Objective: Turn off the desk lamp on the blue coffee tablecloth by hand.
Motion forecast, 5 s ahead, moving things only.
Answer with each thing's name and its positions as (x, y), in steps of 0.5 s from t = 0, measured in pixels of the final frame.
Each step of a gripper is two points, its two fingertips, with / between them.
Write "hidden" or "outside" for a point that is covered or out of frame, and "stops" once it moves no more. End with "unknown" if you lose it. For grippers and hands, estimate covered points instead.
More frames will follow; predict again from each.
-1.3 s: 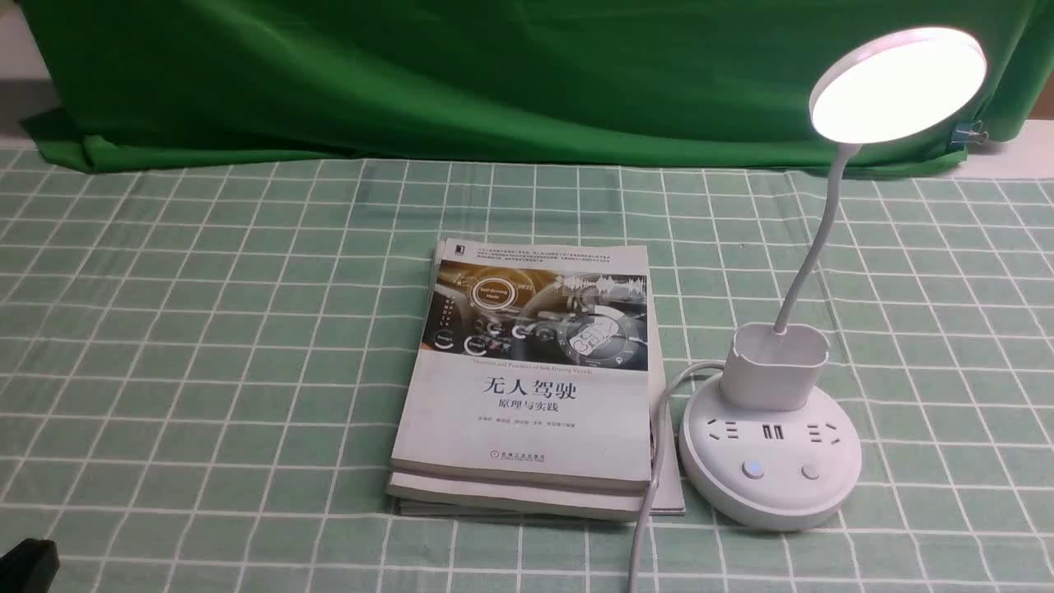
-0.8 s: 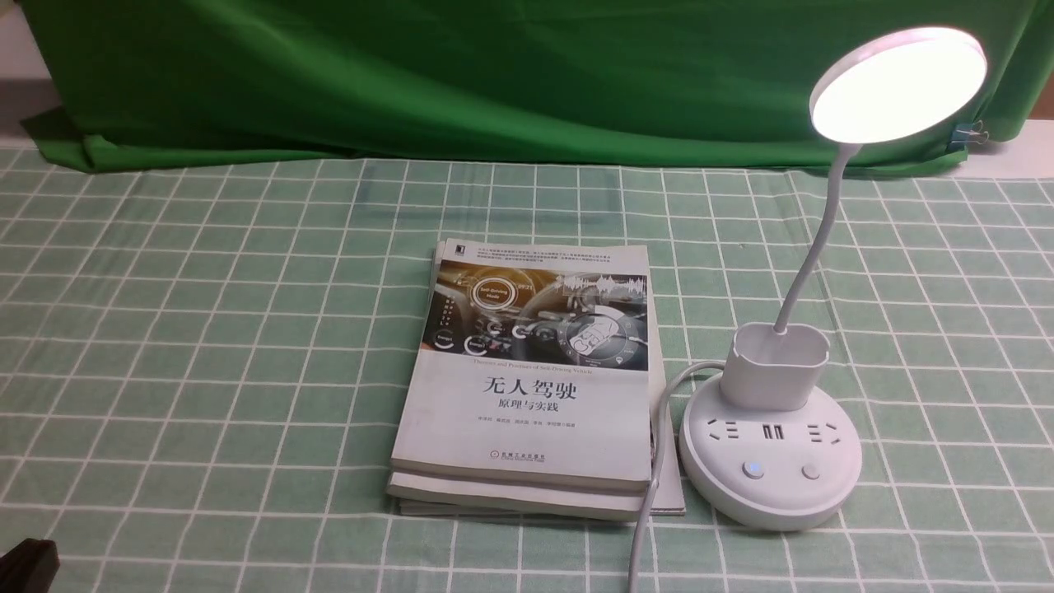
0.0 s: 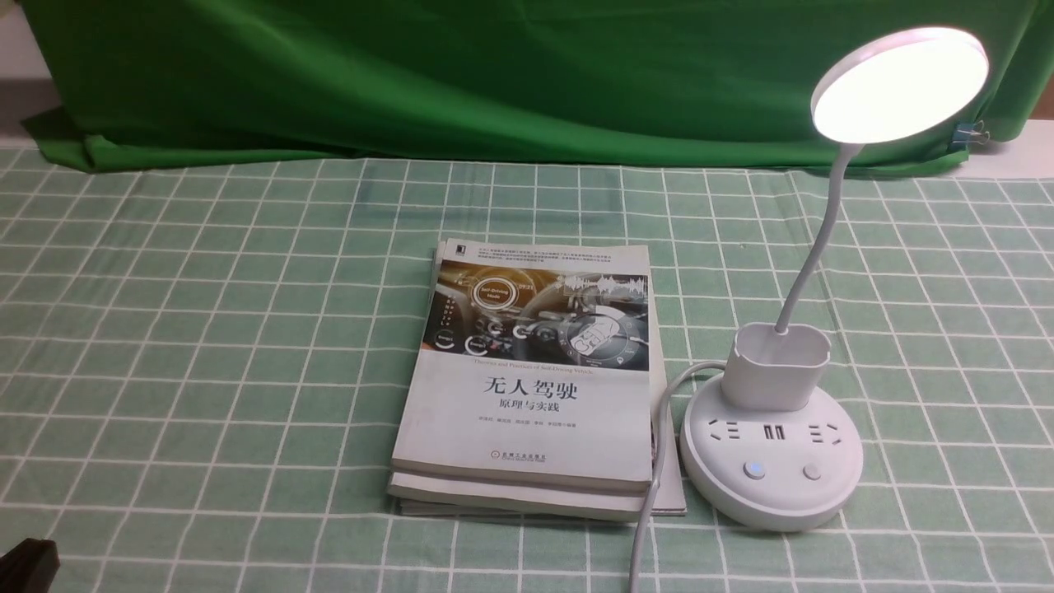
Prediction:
robot's right gripper: outside (1051, 442)/outside (851, 439)/(855, 439) (813, 449)/(817, 448) (811, 460)/(815, 459) (815, 436)/(819, 435) (807, 465)/(811, 464) (817, 441)/(821, 440) (921, 435)/(926, 433) outside outside

